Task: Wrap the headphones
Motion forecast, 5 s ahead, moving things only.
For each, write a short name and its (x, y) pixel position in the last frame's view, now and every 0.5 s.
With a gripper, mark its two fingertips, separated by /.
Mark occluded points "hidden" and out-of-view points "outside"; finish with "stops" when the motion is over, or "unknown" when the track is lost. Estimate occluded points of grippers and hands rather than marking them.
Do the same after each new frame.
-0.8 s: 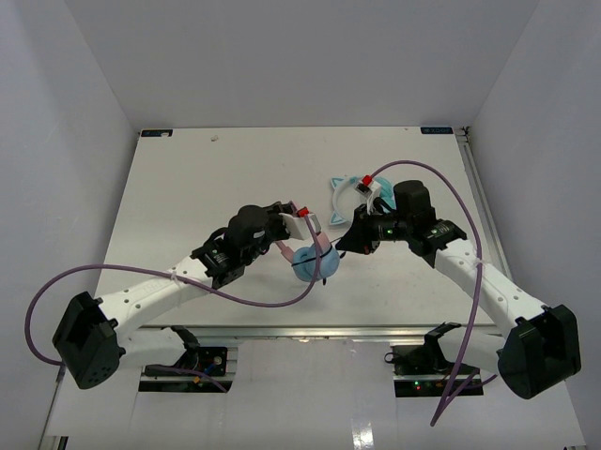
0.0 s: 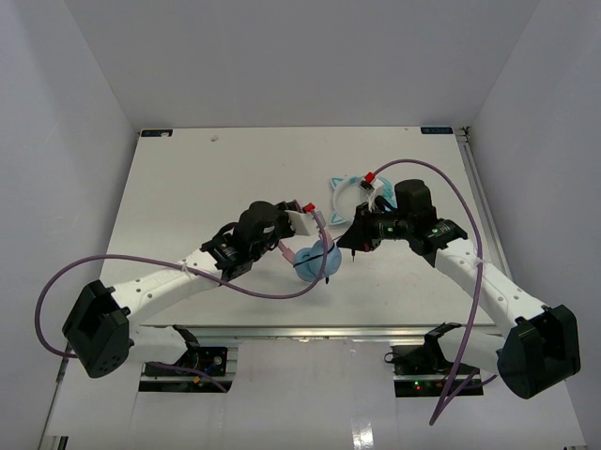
pink and blue cat-ear headphones: (308, 250) (304, 260) (301, 268) (301, 270) (307, 269) (309, 268) (309, 268) (319, 268) (328, 268) (334, 268) (334, 268)
robot's left gripper: (281, 205)/(282, 209) (281, 225)/(283, 229) (282, 237)/(284, 241) (282, 241)/(284, 245) (278, 240)/(284, 256) (284, 222)/(293, 242) (313, 234)/(322, 254) (330, 244)/(338, 263) (345, 247)/(352, 266) (347, 244)/(355, 264) (335, 216)/(356, 241)
robot's right gripper: (337, 242)/(337, 242) (341, 241)/(341, 241) (339, 251)/(339, 251) (339, 251)/(339, 251) (341, 249)/(341, 249) (342, 250)/(342, 250) (343, 252)/(343, 252) (349, 252)/(349, 252) (361, 249)/(362, 249) (363, 235)/(370, 235) (378, 232)/(380, 232)

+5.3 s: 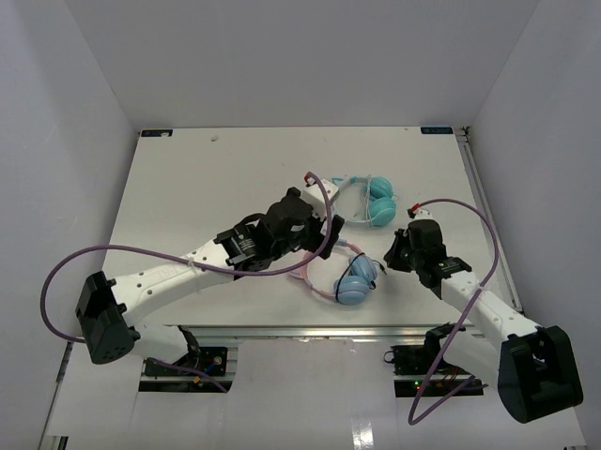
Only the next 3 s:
robot's left gripper: (310, 217)/(338, 236) (282, 243)/(311, 255) (274, 246)/(303, 256) (272, 246)/(300, 258) (265, 242)/(291, 256) (258, 238)/(285, 253) (258, 238)/(284, 252)
robot's right gripper: (385, 256)/(385, 256) (379, 267)/(379, 267) (374, 242)/(374, 242) (383, 214)/(403, 216) (385, 233)/(414, 234) stops

